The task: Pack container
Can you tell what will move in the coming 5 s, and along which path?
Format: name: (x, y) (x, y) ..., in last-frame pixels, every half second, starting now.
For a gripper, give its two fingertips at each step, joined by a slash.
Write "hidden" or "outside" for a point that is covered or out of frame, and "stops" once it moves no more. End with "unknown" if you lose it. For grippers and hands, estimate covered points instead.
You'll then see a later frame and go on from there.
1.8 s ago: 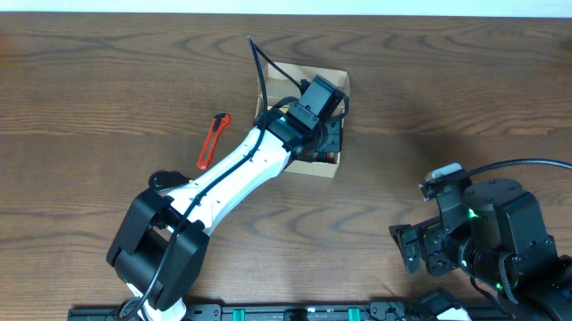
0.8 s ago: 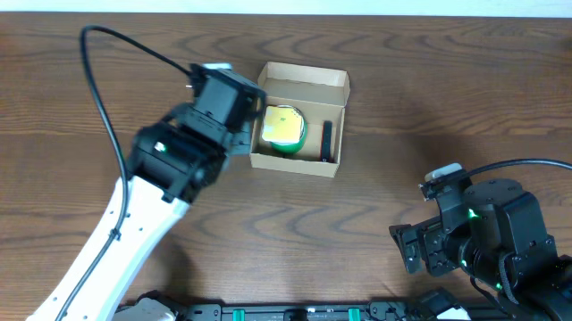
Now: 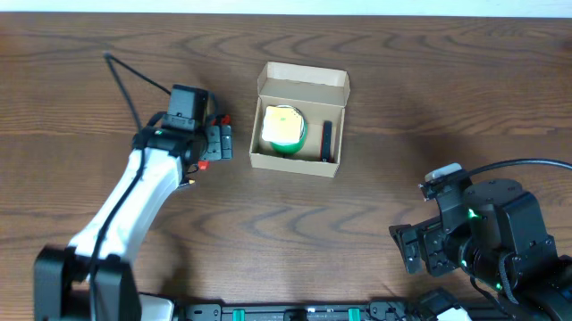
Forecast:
red box cutter: (213, 141) (213, 141) (213, 141) (213, 141) (213, 141) (213, 143) (226, 143) (260, 137) (293, 137) (304, 145) (307, 150)
robot's left gripper: (183, 141)/(224, 141) (188, 141)/(224, 142) (194, 142)/(225, 143) (193, 142)/(223, 144) (201, 142)/(218, 144) (207, 144)/(213, 144) (204, 151)/(210, 151) (225, 119)/(231, 122) (286, 136)/(287, 143) (290, 135)/(291, 142) (295, 137)/(295, 143)

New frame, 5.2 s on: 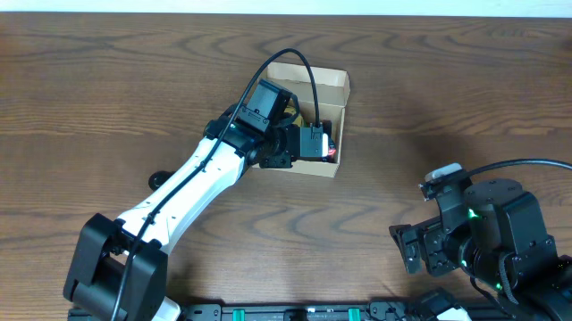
robot's left gripper: (297, 139)/(297, 145) (297, 134)/(297, 149) (295, 131)/(297, 148) (241, 122)/(259, 141) (143, 148)/(171, 139) (128, 167)/(165, 135) (147, 184)/(166, 146) (160, 201)/(176, 162) (163, 201)/(174, 167) (168, 198)/(175, 176) (170, 193)/(175, 181)

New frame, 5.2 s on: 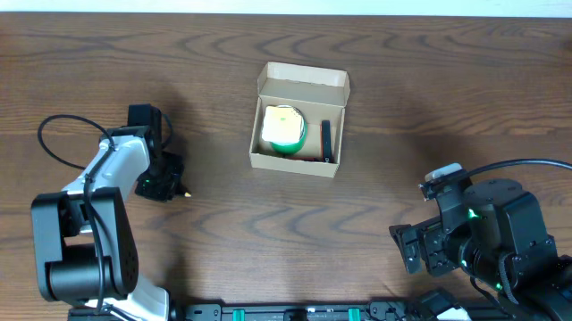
black correction tape dispenser: (168, 185) (182, 153) (290, 132) (307, 137) (309, 138) (307, 144) (304, 152) stops
robot's left gripper: (170, 194)/(175, 182) (191, 147)/(201, 137) (295, 126)/(309, 125) (312, 132)/(325, 134) (312, 130)/(327, 131) (301, 131)/(332, 131) (255, 78)/(256, 77) (211, 96)/(212, 96) (230, 88)/(231, 88) (247, 88)/(247, 88) (257, 89)/(257, 88)
robot's right gripper: (392, 229)/(445, 208) (392, 229)/(445, 208) (392, 229)/(445, 208) (392, 229)/(445, 208) (392, 229)/(445, 208) (392, 229)/(445, 208) (392, 229)/(445, 208) (387, 223)/(439, 202) (382, 164)/(382, 164) (377, 120)/(377, 120) (351, 106)/(351, 106)

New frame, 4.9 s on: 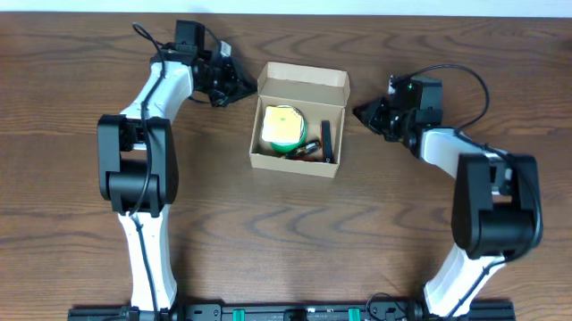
cardboard box with hinged lid: (299, 120) (299, 113) (298, 113) (296, 132) stops
robot's left gripper: (255, 88)/(255, 88) (259, 83)/(260, 82) (265, 72)/(265, 72) (260, 75)/(260, 74) (251, 117)/(252, 117) (256, 127)/(257, 127) (256, 152)/(257, 152) (252, 146)/(252, 146) (251, 190)/(252, 191) (229, 218)/(266, 234) (229, 219)/(267, 233)
robot's right gripper: (354, 109)/(354, 109) (338, 96)/(338, 96) (335, 79)/(335, 79) (327, 89)/(327, 89) (318, 99)/(318, 99) (317, 134)/(317, 134) (320, 155)/(320, 155) (335, 159)/(335, 159) (383, 204)/(383, 204) (361, 235)/(398, 234) (361, 234)/(398, 235)

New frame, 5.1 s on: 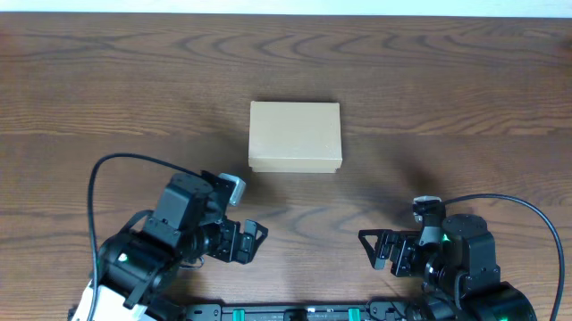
robot's left gripper: (227, 218)/(266, 233) (171, 186)/(213, 192) (158, 193)/(199, 194) (155, 190)/(197, 192) stops
robot's right gripper: (361, 234)/(398, 235) (361, 234)/(398, 236) (361, 234)/(398, 236) (361, 234)/(398, 236) (361, 234)/(398, 236) (367, 215)/(408, 204) (349, 219)/(388, 199) stops

